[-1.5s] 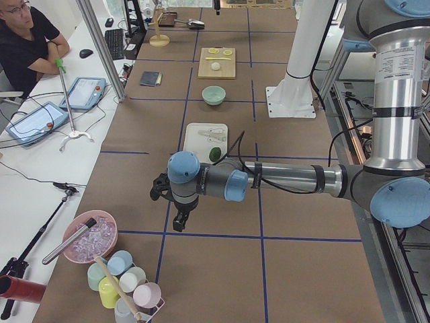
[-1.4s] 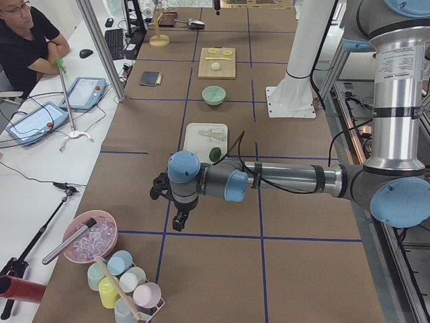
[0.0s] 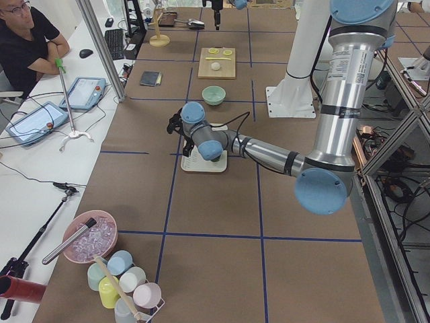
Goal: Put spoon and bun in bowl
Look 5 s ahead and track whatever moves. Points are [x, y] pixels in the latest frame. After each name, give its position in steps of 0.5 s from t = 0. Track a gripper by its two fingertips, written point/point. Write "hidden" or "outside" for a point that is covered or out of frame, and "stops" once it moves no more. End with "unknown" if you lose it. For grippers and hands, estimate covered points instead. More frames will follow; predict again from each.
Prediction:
white spoon: hidden hidden [212, 135] [212, 135] [212, 135] [213, 134] [216, 131] [214, 115] [212, 108] [210, 100] [207, 93]
robot's left gripper: [189, 154]/[197, 138] [195, 135]/[201, 122] [197, 136]/[203, 125] [199, 137]/[205, 127] [201, 137]/[205, 129] [204, 137]/[208, 130] [211, 131]/[211, 130] [208, 115]/[209, 114] [203, 92]/[204, 91] [200, 87]/[201, 86] [200, 91]/[204, 83]
robot's right gripper: [219, 32]/[217, 28] [220, 35]/[219, 31] [221, 35]/[219, 32] [221, 36]/[220, 32] [220, 36]/[220, 33] [220, 36]/[220, 33] [220, 36]/[220, 33] [220, 37]/[220, 33] [220, 36]/[219, 33] [220, 37]/[219, 33] [220, 42]/[220, 38]

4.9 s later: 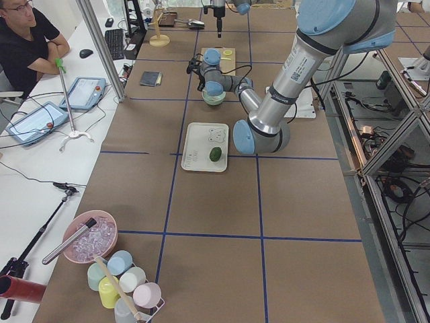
robot's left gripper: [201, 90]/[203, 85] [199, 94]/[205, 81] [196, 97]/[202, 84] [196, 97]/[201, 84] [196, 97]/[201, 84] [195, 98]/[201, 85] [191, 107]/[198, 94] [188, 121]/[198, 109] [188, 123]/[197, 111] [188, 125]/[198, 113] [183, 146]/[196, 135]
robot's right gripper: [220, 40]/[220, 36] [220, 54]/[221, 49] [221, 66]/[221, 60] [218, 69]/[219, 63] [216, 69]/[217, 64] [216, 67]/[216, 67] [215, 73]/[215, 72] [221, 87]/[221, 86] [220, 90]/[220, 89] [217, 89]/[219, 84] [213, 68]/[216, 63]

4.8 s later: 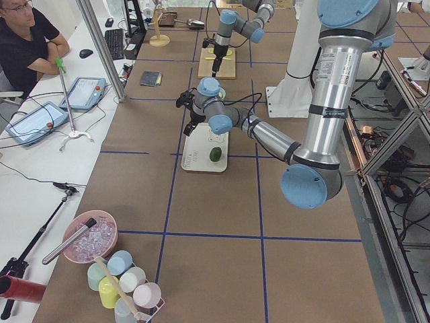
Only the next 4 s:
robot's left gripper: [188, 134]/[198, 122] [173, 164]/[187, 153] [159, 198]/[176, 183] [187, 219]/[198, 197] [191, 219]/[201, 197] [191, 217]/[201, 195] [191, 219]/[200, 196] [190, 224]/[198, 201] [181, 219]/[190, 197]
robot's right gripper: [214, 79]/[217, 74] [212, 55]/[213, 49] [209, 31]/[209, 25] [215, 15]/[213, 9] [218, 12]/[217, 7] stops

